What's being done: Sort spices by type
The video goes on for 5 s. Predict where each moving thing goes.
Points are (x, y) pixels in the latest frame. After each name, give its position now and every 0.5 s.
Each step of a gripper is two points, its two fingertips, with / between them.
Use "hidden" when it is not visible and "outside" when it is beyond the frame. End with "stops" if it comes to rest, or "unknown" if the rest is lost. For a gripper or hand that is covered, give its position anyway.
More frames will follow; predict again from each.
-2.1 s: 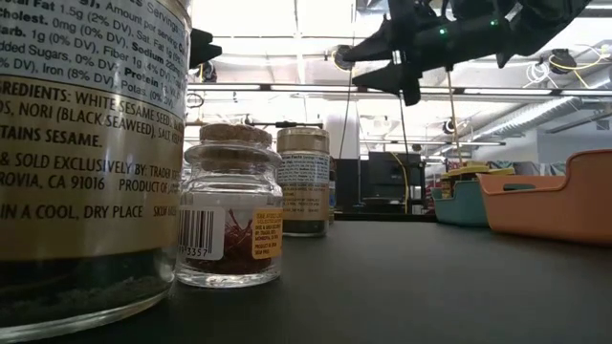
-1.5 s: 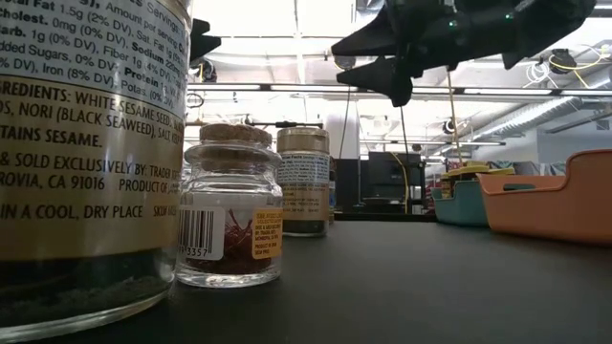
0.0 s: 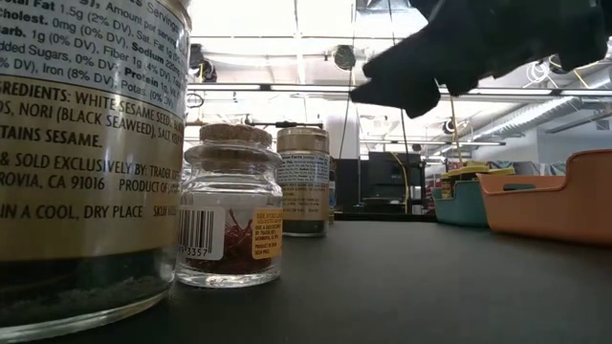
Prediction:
black-lidded jar of pale spice: hidden hidden hidden hidden hidden hidden (186, 119) (195, 129) (198, 151) (195, 178) (187, 192)
left gripper: (143, 81)/(153, 88) (133, 115)/(143, 119) (126, 143)/(137, 146) (125, 159)/(136, 161) (131, 162)/(139, 163) (140, 152)/(148, 153) (163, 116)/(172, 116) (185, 105)/(197, 103) (190, 128)/(203, 127) (188, 155)/(200, 155) (181, 169)/(197, 169)
right gripper: (363, 70)/(350, 96) (368, 82)/(354, 105) (372, 90)/(356, 111) (374, 95)/(358, 114) (374, 96)/(358, 115) (375, 96)/(358, 115) (375, 97)/(358, 116) (367, 115)/(363, 125) (355, 127)/(360, 131) (345, 127)/(348, 131) (336, 114)/(340, 118)

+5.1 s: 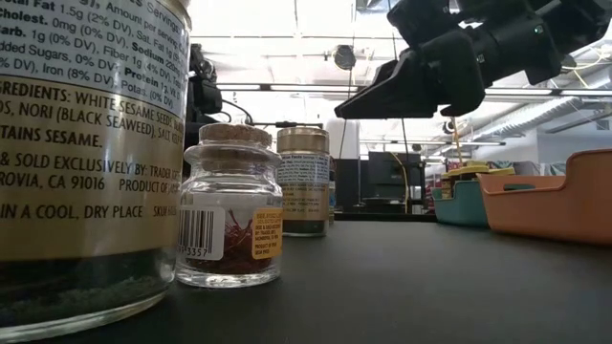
black-lidded spice jar with blue label: (322, 191) (322, 191) (322, 191) (322, 191) (322, 191) (322, 191) (322, 191) (322, 191) (322, 183) (303, 144) (222, 117)
left gripper: (180, 171)/(196, 171) (185, 152)/(201, 152) (256, 133)/(267, 132) (322, 131)/(318, 135) (326, 157)/(321, 160) (326, 161)/(321, 163) (326, 163)/(321, 165) (325, 164)/(321, 165) (325, 156)/(321, 157) (306, 117)/(304, 117) (227, 94)/(234, 92)
right gripper: (335, 111)/(338, 115) (335, 111)/(338, 115) (335, 111)/(338, 115) (335, 111)/(338, 115) (338, 118)/(344, 124) (338, 123)/(345, 129) (338, 123)/(345, 129) (338, 123)/(345, 129) (337, 123)/(345, 128) (336, 119)/(342, 124) (335, 116)/(339, 120)

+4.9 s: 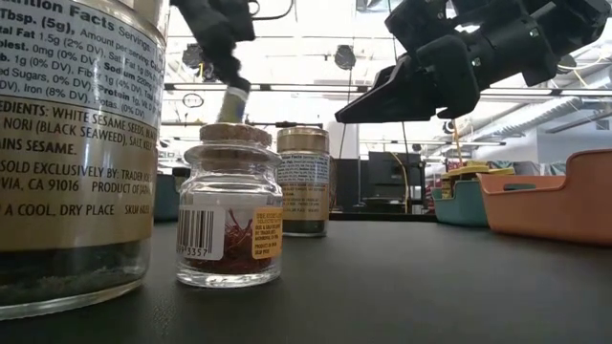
black-lidded spice jar with blue label: (231, 112) (184, 139) (170, 183) (165, 191) (158, 193) stops
left gripper: (236, 89)/(244, 86) (188, 117)/(197, 114) (176, 157)/(186, 153) (175, 173)/(189, 170) (168, 174)/(184, 171) (164, 159)/(180, 157) (197, 122)/(204, 111) (243, 72)/(232, 50) (280, 78)/(263, 53) (301, 91)/(287, 68) (313, 91)/(303, 76)
right gripper: (335, 116)/(338, 119) (335, 117)/(339, 120) (337, 120)/(343, 125) (337, 121)/(344, 126) (337, 121)/(344, 126) (337, 121)/(344, 126) (336, 118)/(340, 123) (334, 101)/(333, 108) (351, 94)/(342, 112) (392, 84)/(373, 111) (419, 77)/(394, 109)

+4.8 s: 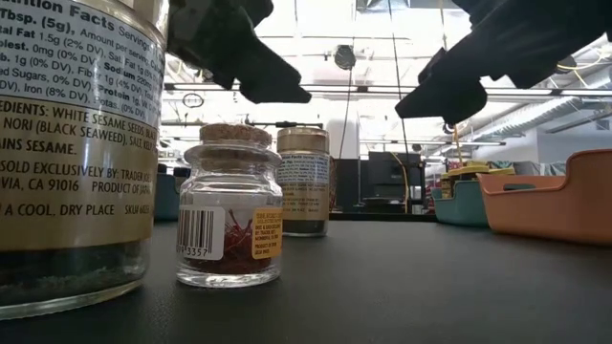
furikake jar with gold lid: (303, 182) (303, 182) (303, 182) (303, 182) (303, 182) (303, 182) (303, 182) (303, 181) (302, 181) (293, 165) (254, 88)
left gripper: (311, 97)/(300, 76) (317, 81)/(307, 75) (322, 65)/(315, 74) (326, 55)/(319, 76) (322, 71)/(312, 92) (320, 92)/(307, 111) (323, 124)/(307, 138) (320, 131)/(305, 144) (319, 137)/(307, 145) (309, 124)/(300, 129) (267, 35)/(259, 44)

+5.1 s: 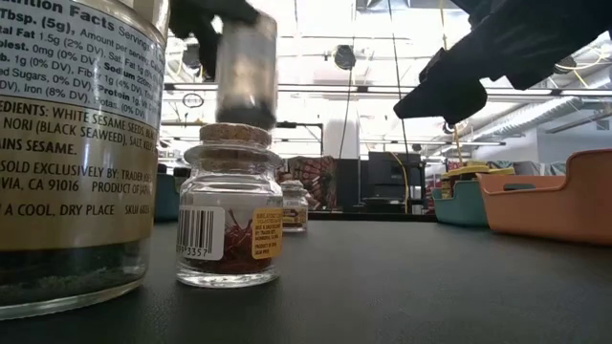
furikake jar with gold lid: (247, 73) (173, 21) hidden hidden hidden hidden hidden hidden hidden hidden hidden
left gripper: (258, 17)/(251, 27) outside outside outside outside outside outside outside outside outside (75, 101)/(96, 109)
right gripper: (419, 77)/(394, 110) (416, 58)/(387, 97) (402, 18)/(376, 66) (386, 0)/(364, 43) (373, 0)/(355, 31) (373, 0)/(355, 28) (364, 0)/(350, 35) (361, 0)/(350, 41) (361, 0)/(352, 48) (361, 1)/(354, 54) (368, 10)/(361, 63)

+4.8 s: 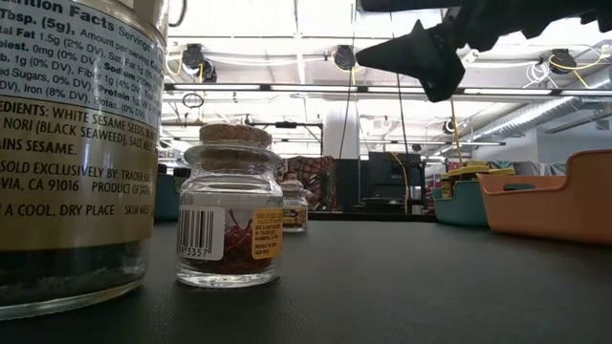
left gripper: (67, 86)/(86, 96) (86, 124)/(110, 129) (86, 143)/(110, 148) (92, 142)/(116, 147) (96, 139)/(120, 143) (97, 138)/(120, 142) (101, 136)/(125, 140) (105, 144)/(129, 149) (102, 148)/(126, 152) (92, 157)/(116, 160) (79, 169)/(103, 172)
right gripper: (361, 5)/(356, 58) (379, 17)/(369, 71) (382, 22)/(371, 75) (382, 22)/(371, 75) (382, 22)/(371, 75) (383, 24)/(372, 76) (384, 26)/(372, 77) (385, 32)/(373, 81) (386, 36)/(374, 83) stops

